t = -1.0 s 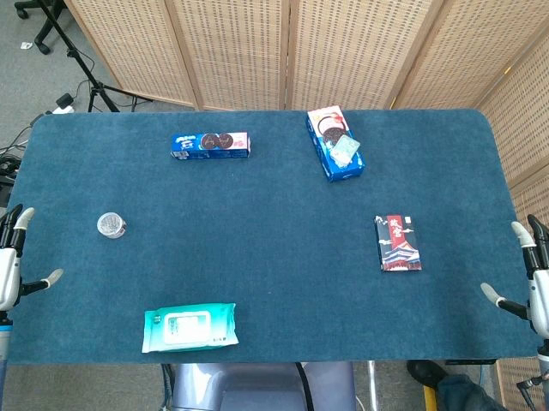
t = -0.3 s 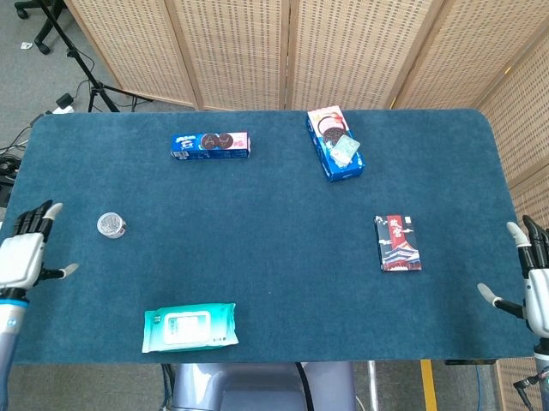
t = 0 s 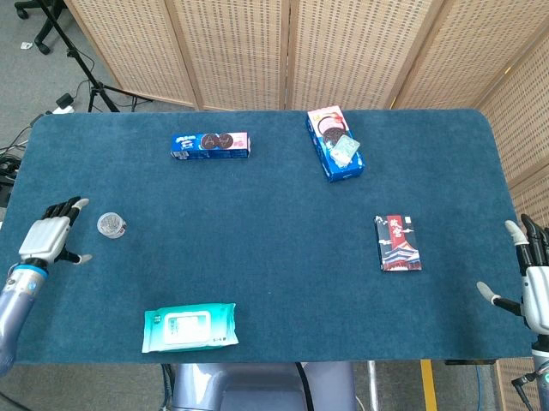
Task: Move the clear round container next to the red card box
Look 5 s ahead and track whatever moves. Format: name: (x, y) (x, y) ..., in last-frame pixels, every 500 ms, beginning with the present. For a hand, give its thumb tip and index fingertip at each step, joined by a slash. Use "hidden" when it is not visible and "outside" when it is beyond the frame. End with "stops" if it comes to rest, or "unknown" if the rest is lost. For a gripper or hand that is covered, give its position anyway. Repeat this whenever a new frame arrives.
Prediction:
clear round container: (112, 225) (112, 225) (118, 224) (184, 236) (238, 266) (256, 280) (256, 280) (256, 280) (256, 280) (255, 280) (257, 275)
left robot hand: (91, 256)/(88, 200) (115, 243)/(117, 189) (123, 237)/(125, 211) (186, 251)/(195, 222) (236, 280)/(254, 248) (248, 290)/(278, 240) (132, 248)/(136, 186) (63, 260)/(37, 194) (67, 260)/(44, 194) (64, 257)/(40, 191) (64, 256)/(41, 191)
right robot hand: (478, 283)/(506, 222) (476, 283)/(504, 221) (478, 282)/(507, 220) (479, 281)/(508, 220) (480, 279)/(509, 219) (475, 281)/(502, 220) (434, 289)/(433, 226) (357, 316)/(317, 267) (282, 312)/(238, 274) (257, 297)/(225, 267) (253, 289)/(234, 265)

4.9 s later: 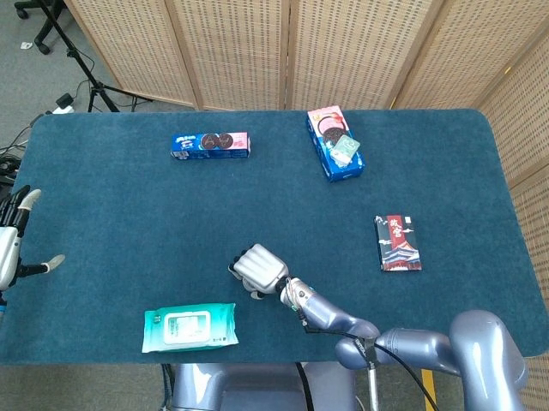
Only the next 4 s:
clear round container: (255, 279) (288, 248) (393, 202) (438, 240) (433, 241) stops
left robot hand: (63, 256)/(39, 190) (69, 259)/(47, 193) (80, 263)/(63, 198) (86, 265)/(70, 200) (88, 268)/(74, 203) (88, 265)/(72, 200) (86, 265)/(68, 200) (82, 270)/(63, 206) (78, 277)/(58, 214)
right robot hand: (251, 294)/(231, 270) (283, 263)/(269, 236) (383, 214)/(382, 187) (427, 250)/(428, 227) (423, 253)/(422, 230) (424, 252)/(420, 226) (425, 252)/(420, 207) (432, 262)/(434, 204) (440, 277)/(455, 218)

